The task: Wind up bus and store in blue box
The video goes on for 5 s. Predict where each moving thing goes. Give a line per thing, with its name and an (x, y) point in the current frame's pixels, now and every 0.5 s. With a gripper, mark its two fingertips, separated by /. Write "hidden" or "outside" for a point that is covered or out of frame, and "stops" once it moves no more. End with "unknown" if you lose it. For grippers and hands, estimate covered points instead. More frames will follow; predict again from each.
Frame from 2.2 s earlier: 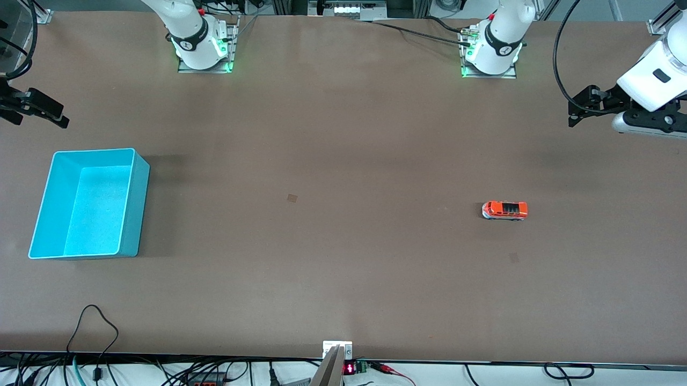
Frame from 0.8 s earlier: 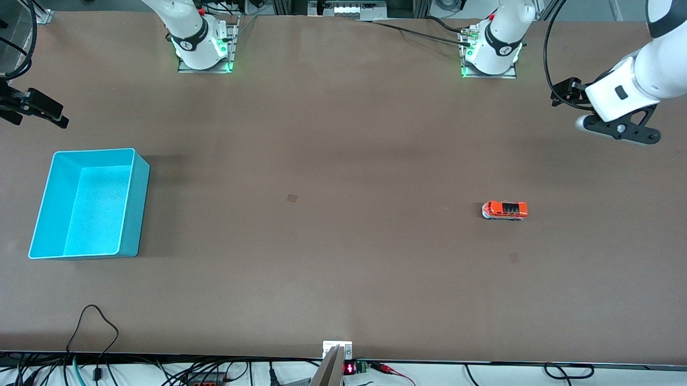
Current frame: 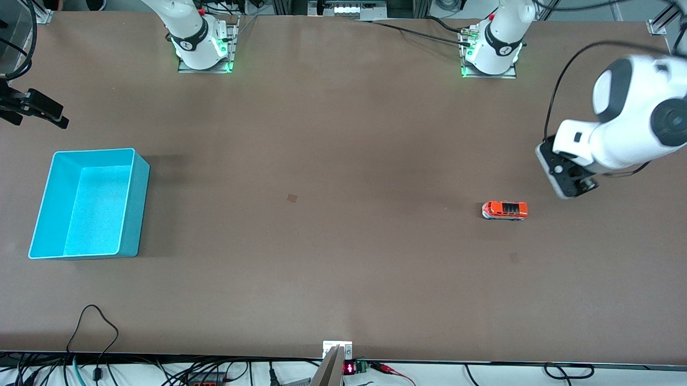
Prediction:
orange toy bus: (505, 210) (505, 210) (505, 210) (505, 211) (505, 213) (508, 214) (517, 214) (549, 217) (567, 218) stops
robot's left gripper: (545, 153)/(562, 184) (523, 186)/(532, 214) (508, 192)/(516, 218) (506, 197)/(514, 223) (505, 205)/(509, 219) (502, 205)/(506, 219) (507, 205)/(510, 220) (551, 209)/(555, 224) (570, 210)/(575, 224) (571, 210)/(576, 225) (576, 210)/(581, 225)

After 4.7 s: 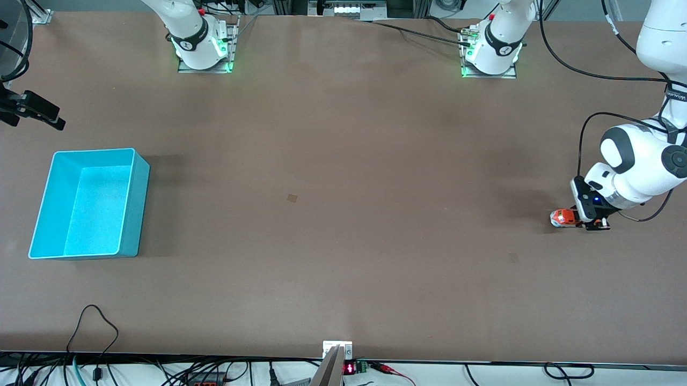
orange toy bus: (574, 218) (570, 218) (565, 218) (557, 218) (477, 220) (354, 225) (224, 230) (158, 233) stops
robot's left gripper: (574, 210)/(579, 225) (578, 210)/(583, 225) (581, 210)/(586, 225) (579, 204)/(588, 230) (589, 202)/(598, 229) (610, 192)/(620, 222) (640, 179)/(655, 212) (641, 180)/(657, 214) (633, 166)/(654, 200) (606, 153)/(636, 181) (566, 143)/(605, 162)
robot's right gripper: (19, 123)/(61, 126) (19, 123)/(61, 126) (19, 123)/(61, 126) (19, 123)/(61, 126) (19, 123)/(61, 127) (19, 123)/(61, 127) (19, 123)/(61, 127) (19, 123)/(61, 127) (18, 124)/(60, 128) (20, 126)/(62, 129) (31, 141)/(72, 144)

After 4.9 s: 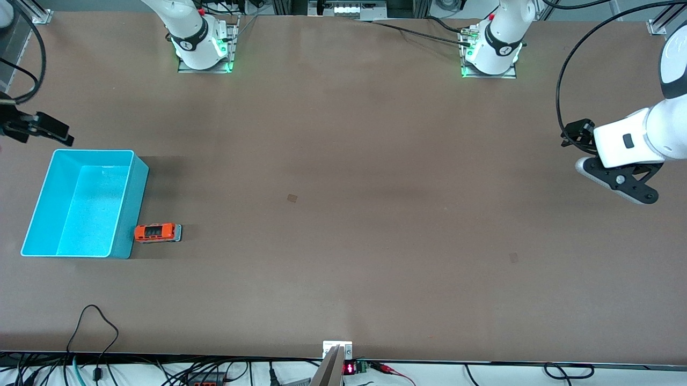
robot's left gripper: (567, 142)/(604, 163) (562, 142)/(606, 151) (569, 149)/(613, 146) (564, 140)/(607, 139) (561, 137)/(604, 137) stops
robot's right gripper: (28, 139)/(69, 142) (56, 165)/(96, 164) (85, 191)/(121, 178) (104, 219)/(133, 198) (125, 241)/(146, 215) (141, 250)/(153, 221) (147, 250)/(157, 222) (152, 249)/(161, 222) (156, 244)/(162, 228) (174, 247)/(180, 230) (157, 244)/(169, 228)

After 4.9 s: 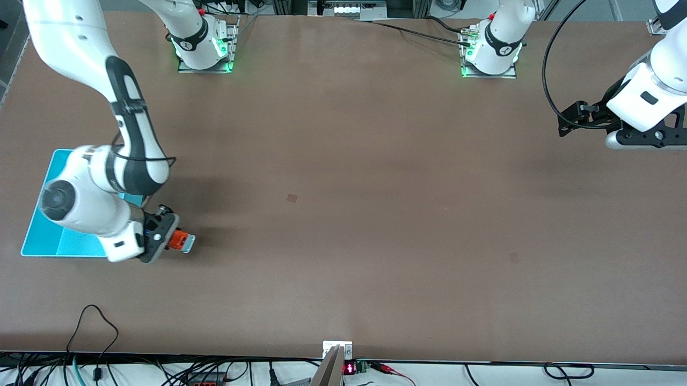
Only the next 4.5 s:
orange toy bus: (173, 237) (133, 227) (89, 210) (76, 208) (84, 210) (96, 210) (100, 210) stops
robot's right gripper: (167, 247)/(177, 230) (129, 228)/(146, 217) (77, 213)/(96, 208) (68, 206)/(86, 207) (80, 212)/(97, 214) (91, 210)/(107, 212) (84, 212)/(110, 215) (58, 202)/(89, 204) (33, 170)/(70, 171) (13, 143)/(53, 146)

